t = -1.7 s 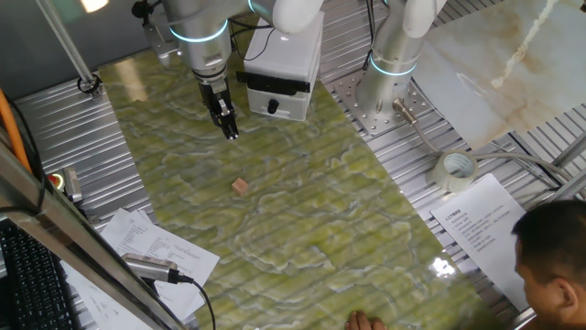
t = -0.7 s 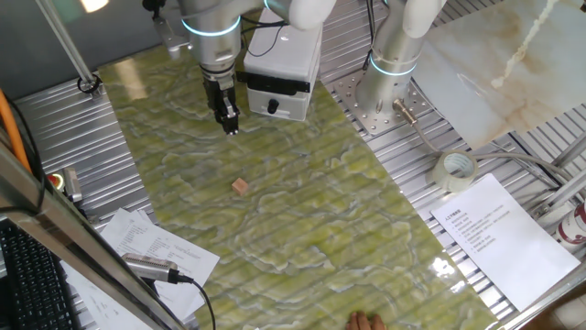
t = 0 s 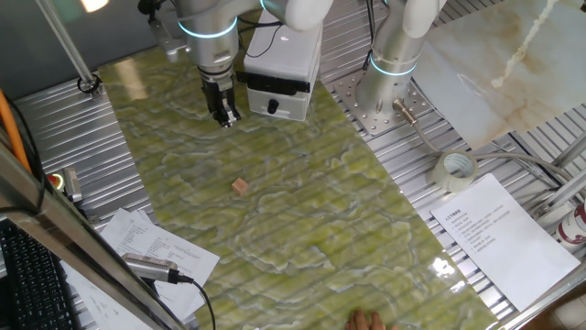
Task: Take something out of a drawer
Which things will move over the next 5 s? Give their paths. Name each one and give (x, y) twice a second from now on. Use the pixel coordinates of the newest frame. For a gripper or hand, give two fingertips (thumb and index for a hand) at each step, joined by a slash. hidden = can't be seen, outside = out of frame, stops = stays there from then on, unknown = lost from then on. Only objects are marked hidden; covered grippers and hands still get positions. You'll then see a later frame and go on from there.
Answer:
hand on the left: (396, 325)/(375, 313) outside outside outside outside outside outside (403, 318)/(385, 300) (409, 295)/(395, 275) (410, 299)/(396, 273) (413, 299)/(399, 273)
hand on the right: outside outside outside outside outside outside outside (420, 303)/(417, 289) (396, 283)/(386, 272) (401, 291)/(383, 270) (404, 290)/(384, 272)

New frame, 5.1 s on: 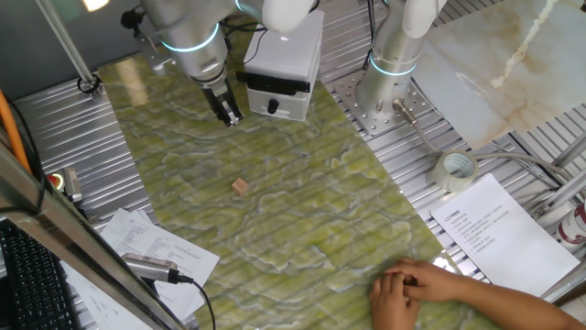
hand on the left: (414, 299)/(400, 273) (414, 297)/(403, 274) (413, 295)/(406, 273) (411, 292)/(405, 272) (409, 292)/(403, 272) (408, 292)/(400, 273) (407, 291)/(397, 273) (405, 287)/(395, 272) (403, 283)/(392, 271) stops
hand on the right: (405, 290)/(385, 272) (406, 288)/(387, 271) (407, 286)/(389, 269) (407, 283)/(389, 265) (406, 284)/(387, 266) (404, 285)/(386, 268) (403, 285)/(385, 270) (401, 279)/(386, 269) stops
gripper: (231, 121)/(231, 121) (238, 118)/(238, 118) (239, 117)/(239, 117) (244, 117)/(240, 112) (245, 117)/(240, 111) (244, 114)/(243, 113) (248, 112)/(240, 112) (249, 112)/(241, 115) (249, 112)/(243, 117) (250, 112)/(245, 118) (251, 111)/(248, 116)

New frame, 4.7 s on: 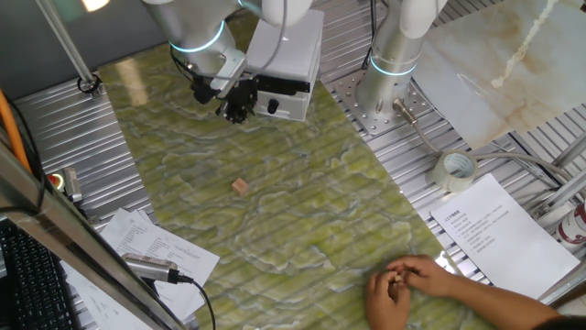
gripper: (250, 111)/(246, 118) (249, 113)/(249, 114) (251, 113)/(247, 118) (251, 112)/(247, 119) (251, 112)/(247, 119) (252, 110)/(248, 119) (251, 110)/(245, 125) (247, 117)/(243, 133) (248, 117)/(244, 132) (246, 119)/(242, 135) (248, 112)/(246, 128)

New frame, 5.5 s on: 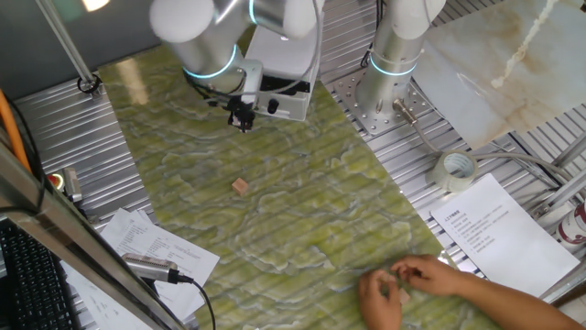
small wooden cube: (403, 296) (404, 279) (404, 267) (405, 267) (406, 273) (406, 278) stops
hand on the left: (392, 282)/(382, 272) (387, 276)/(379, 268) (391, 275)/(385, 268) (397, 279)/(390, 268) (400, 285)/(391, 265) (404, 290)/(391, 262) stops
hand on the right: (407, 278)/(392, 268) (408, 282)/(396, 265) (408, 276)/(398, 257) (409, 275)/(397, 257) (409, 282)/(396, 263) (409, 288)/(396, 269) stops
gripper: (253, 108)/(250, 123) (251, 112)/(249, 121) (250, 112)/(248, 122) (253, 94)/(250, 116) (253, 85)/(251, 107) (253, 85)/(249, 107) (253, 80)/(250, 102) (254, 73)/(251, 95) (253, 76)/(250, 97) (254, 79)/(250, 101) (254, 82)/(250, 103)

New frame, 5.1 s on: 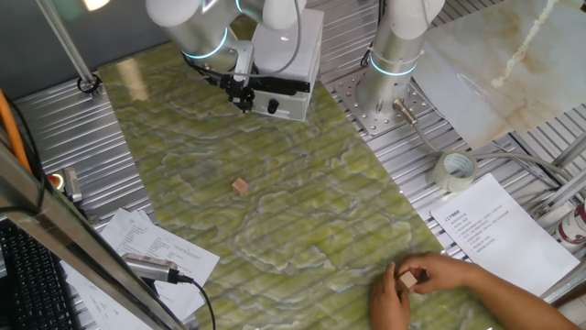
hand on the left: (404, 291)/(392, 263) (404, 291)/(393, 263) (404, 291)/(394, 263) (405, 291)/(395, 264) (405, 292)/(396, 264) (406, 292)/(396, 264) (406, 292)/(396, 264) (406, 292)/(397, 264) (408, 292)/(399, 266) (409, 291)/(403, 270) (413, 290)/(406, 270)
gripper: (254, 82)/(250, 103) (254, 86)/(251, 101) (254, 88)/(251, 102) (254, 90)/(251, 104) (254, 92)/(251, 106) (254, 94)/(251, 108) (255, 97)/(251, 111) (254, 91)/(250, 105) stops

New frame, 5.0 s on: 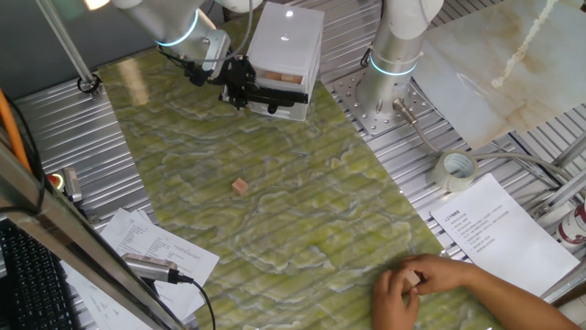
gripper: (253, 87)/(249, 101) (254, 88)/(248, 101) (253, 89)/(247, 102) (253, 85)/(247, 99) (252, 72)/(247, 85) (253, 66)/(249, 79) (251, 69)/(247, 83) (252, 70)/(248, 83) (252, 76)/(247, 89) stops

